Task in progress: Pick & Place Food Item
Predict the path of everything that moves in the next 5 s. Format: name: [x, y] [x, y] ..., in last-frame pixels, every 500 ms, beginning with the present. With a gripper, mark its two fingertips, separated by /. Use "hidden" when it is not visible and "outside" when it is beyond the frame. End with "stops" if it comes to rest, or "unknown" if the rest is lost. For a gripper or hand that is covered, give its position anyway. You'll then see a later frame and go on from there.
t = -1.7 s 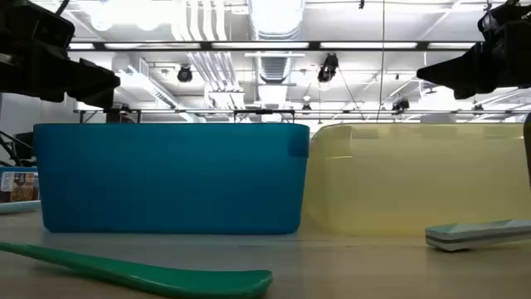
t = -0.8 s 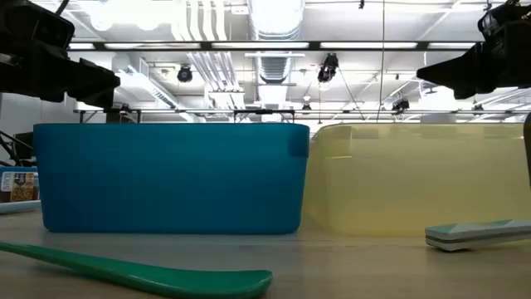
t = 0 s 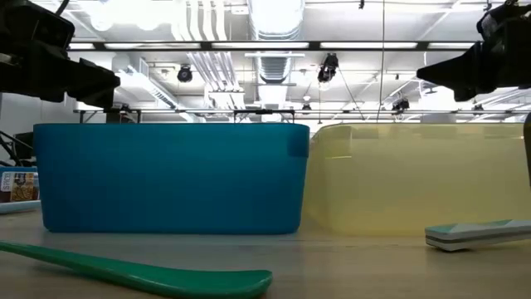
robot's right gripper: [417, 74]/[417, 74] [420, 39]/[420, 39] [429, 8]/[429, 8] [409, 19]/[409, 19] [391, 58]/[391, 58] [405, 55]/[405, 55] [387, 66]/[387, 66] [367, 75]/[367, 75] [351, 103]/[356, 105] [356, 109]/[362, 111] [361, 133]/[367, 129]

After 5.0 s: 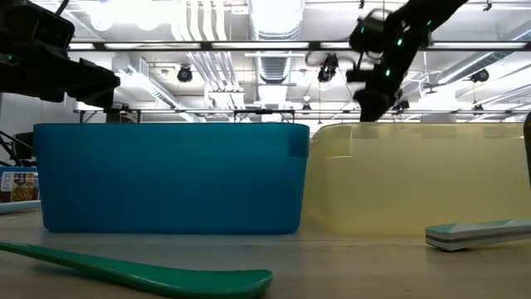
robot's right gripper: [361, 133]/[367, 129] [358, 157]/[365, 151] [359, 171]/[365, 164] [363, 175]/[368, 167] [368, 192]/[371, 184] [369, 190]/[371, 185] [370, 187]/[370, 187] [363, 178]/[363, 178] [342, 145]/[342, 145] [333, 114]/[333, 114] [327, 72]/[327, 72]

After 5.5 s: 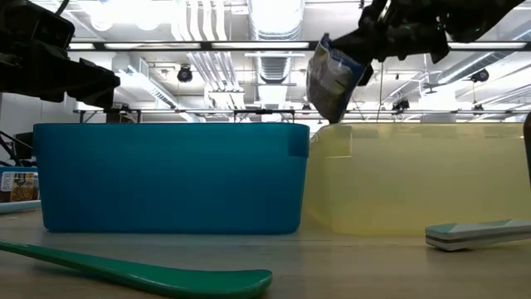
blue and white snack bag: [333, 80] [328, 66] [316, 64] [270, 99] [251, 135] hidden hidden hidden hidden hidden hidden
robot's right gripper: [329, 43]/[329, 43] [334, 10]/[334, 10] [304, 16]/[304, 16] [257, 47]/[257, 47] [243, 91]/[243, 92] [246, 100]/[246, 100] [247, 92]/[245, 104] [250, 65]/[244, 83] [281, 38]/[273, 57] [351, 42]/[347, 64] [422, 63]/[424, 86]

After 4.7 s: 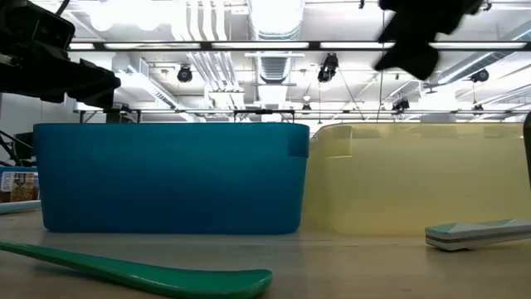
robot's right gripper: [381, 44]/[379, 67] [454, 43]/[457, 67] outside outside outside outside outside outside outside outside outside

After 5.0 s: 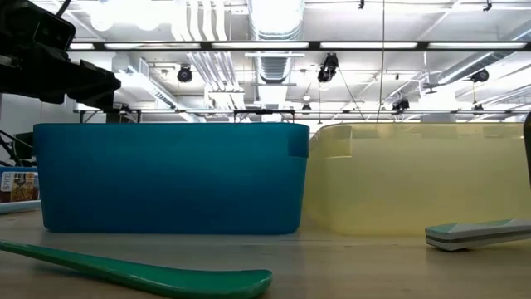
yellow snack bag: hidden hidden hidden hidden [517, 117] [471, 93] [419, 68] [392, 69] [347, 74] [287, 64] [251, 62]
robot's right gripper: outside outside outside outside [512, 89]/[512, 89] [448, 45]/[448, 45] [412, 0]/[412, 0] [379, 7]/[379, 7] [340, 47]/[341, 47] [283, 23]/[283, 23] [244, 8]/[244, 8]

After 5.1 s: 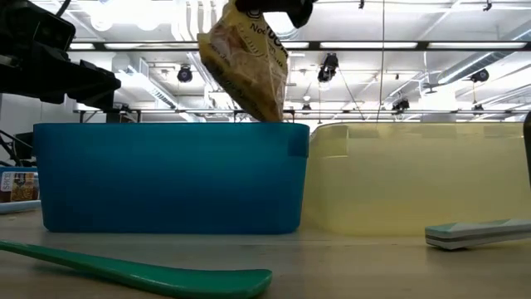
yellow snack bag: [248, 64] [243, 78] [243, 137] [244, 134] [240, 137] stops
robot's right gripper: [243, 6]/[243, 6] [238, 24]/[238, 24] [238, 85]/[238, 85] [240, 87]/[237, 94] [224, 76]/[220, 86] [218, 73]/[218, 80] [217, 39]/[222, 50] [270, 20]/[272, 30] [346, 27]/[346, 36] [393, 42]/[390, 50] [404, 60]/[405, 66]

